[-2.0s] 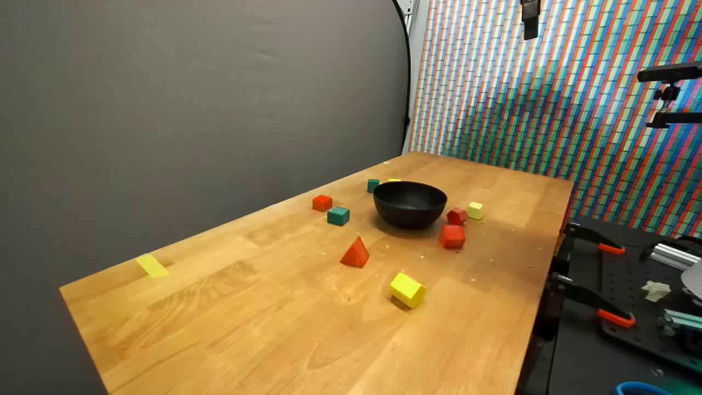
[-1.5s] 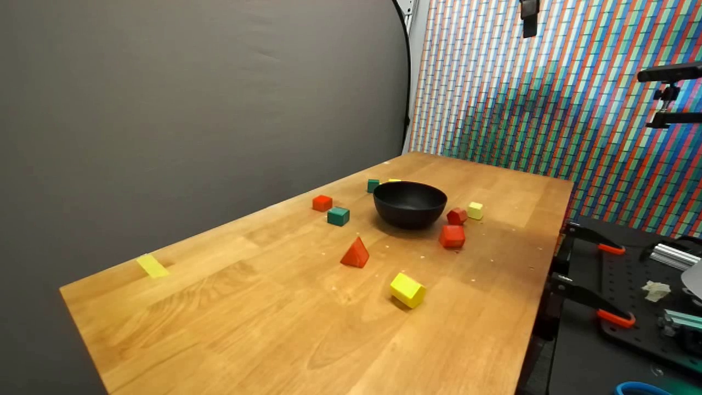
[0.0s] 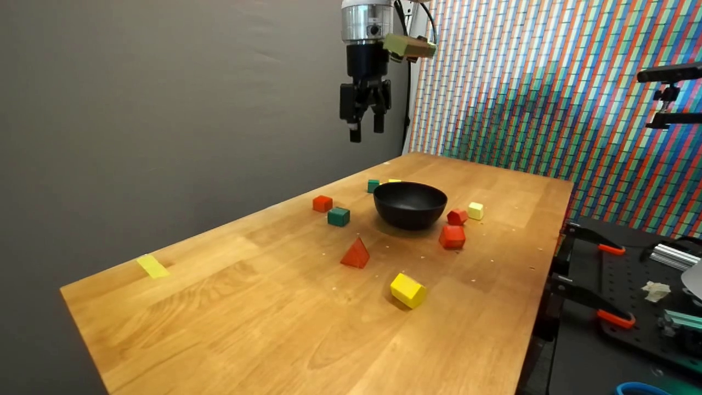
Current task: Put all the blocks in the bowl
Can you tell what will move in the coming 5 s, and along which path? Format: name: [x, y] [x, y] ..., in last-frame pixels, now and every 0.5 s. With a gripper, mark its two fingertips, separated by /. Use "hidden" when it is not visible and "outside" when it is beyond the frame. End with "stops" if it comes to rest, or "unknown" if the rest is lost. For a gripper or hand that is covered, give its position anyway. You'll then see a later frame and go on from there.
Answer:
dark green rectangular block: [339, 216] [339, 216] [339, 216] [339, 217] [336, 217] [345, 199] [397, 168] [403, 186] [408, 203] [411, 213] [411, 213]
gripper: [378, 133]/[357, 142] [373, 177]/[361, 193] [364, 192]/[353, 207] [347, 205]/[336, 219] [342, 223]/[335, 232] [344, 197]/[339, 204] [412, 170]/[404, 175] [429, 174]/[412, 183] [399, 144]/[381, 154] [396, 147]/[377, 158] [360, 162]/[343, 177]

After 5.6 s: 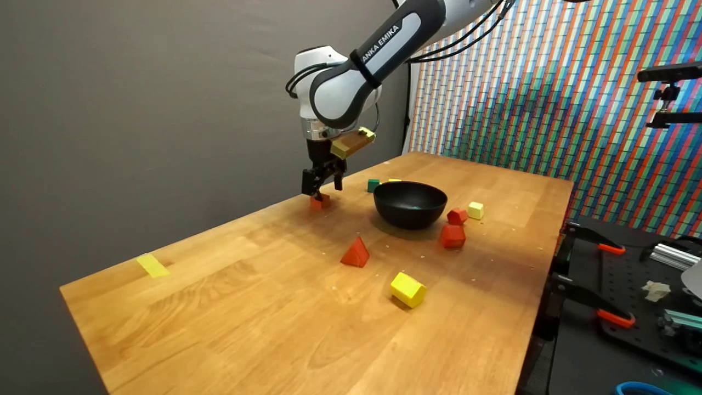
red rectangular block: [320, 202] [319, 201] [319, 200] [331, 187] [343, 174] [362, 171] [398, 183] [418, 205] stops
gripper: [339, 190]/[321, 205] [326, 190]/[306, 204] [322, 196]/[313, 202] [335, 182]/[326, 188] [350, 153]/[338, 158] [367, 169]/[352, 172] [417, 174]/[402, 178] [456, 174]/[426, 180] [453, 171]/[421, 177] [411, 150]/[383, 155] [413, 156]/[386, 162]

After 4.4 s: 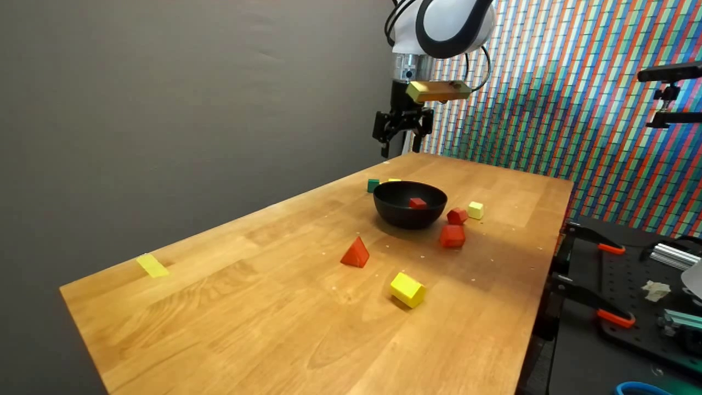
dark green cube: [373, 185] [373, 185] [373, 185] [373, 185] [373, 185] [375, 187] [376, 174] [385, 155] [412, 196] [415, 202] [415, 203]
gripper: [415, 153]/[387, 158] [414, 156]/[386, 162] [401, 144]/[376, 149] [393, 160]/[370, 167] [385, 173]/[365, 179] [377, 185]/[369, 188] [377, 173]/[370, 176] [385, 152]/[376, 154] [414, 194]/[403, 196] [425, 195]/[398, 196] [437, 145]/[404, 145]

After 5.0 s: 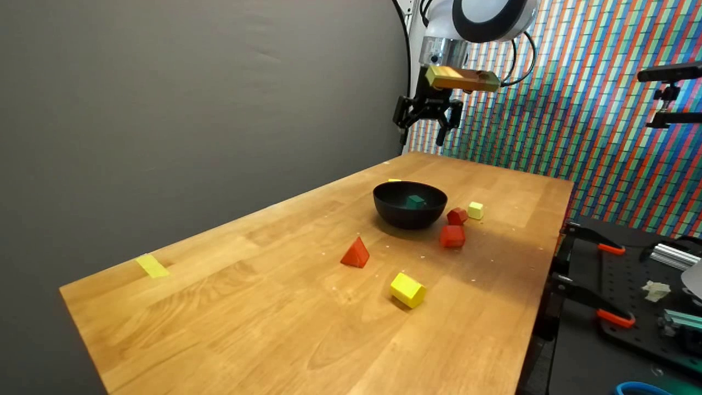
small yellow block: [395, 184] [395, 184] [395, 184] [395, 184] [395, 184] [395, 184] [396, 184] [393, 161] [419, 163] [420, 209] [420, 212]
gripper: [437, 145]/[404, 145] [431, 148]/[404, 152] [420, 141]/[398, 146] [410, 154]/[388, 159] [410, 170]/[388, 174] [404, 180]/[383, 183] [403, 184]/[396, 185] [396, 162]/[390, 162] [425, 164]/[418, 164] [414, 170]/[394, 170] [430, 151]/[420, 149]

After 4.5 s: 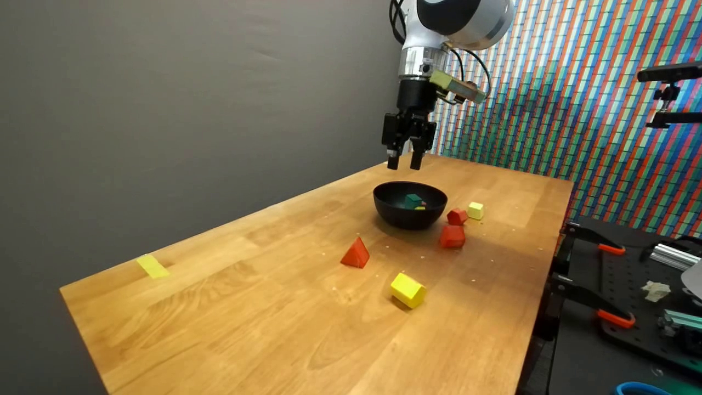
red pyramid block: [355, 253] [355, 253] [355, 253] [351, 254] [347, 255] [343, 256] [345, 254] [347, 252] [353, 240] [374, 196] [413, 154]
gripper: [414, 169]/[394, 170] [430, 150]/[421, 148] [407, 168]/[392, 175] [385, 211]/[368, 227] [369, 230]/[350, 249] [355, 235]/[335, 256] [344, 223]/[320, 241] [354, 237]/[333, 254] [354, 244]/[339, 254] [381, 198]/[366, 201] [422, 151]/[407, 150]

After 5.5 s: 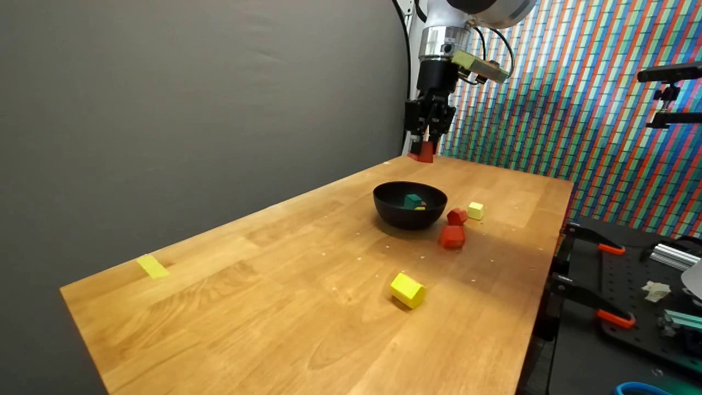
red pyramid block: [422, 154] [427, 202] [424, 205] [424, 205] [424, 205] hidden hidden [424, 205] stops
yellow hexagonal prism block: [408, 290] [408, 290] [408, 290] [408, 290] [408, 290] [408, 290] [409, 291] [404, 279] [408, 196] [412, 160] [400, 172]
gripper: [430, 154]/[417, 154] [433, 162]/[411, 164] [416, 133]/[393, 130] [430, 167]/[405, 173] [457, 230]/[426, 246] [444, 266]/[409, 284] [425, 286]/[398, 302] [414, 288]/[398, 298] [416, 201]/[401, 206] [419, 163]/[406, 165] [408, 176]/[394, 178]

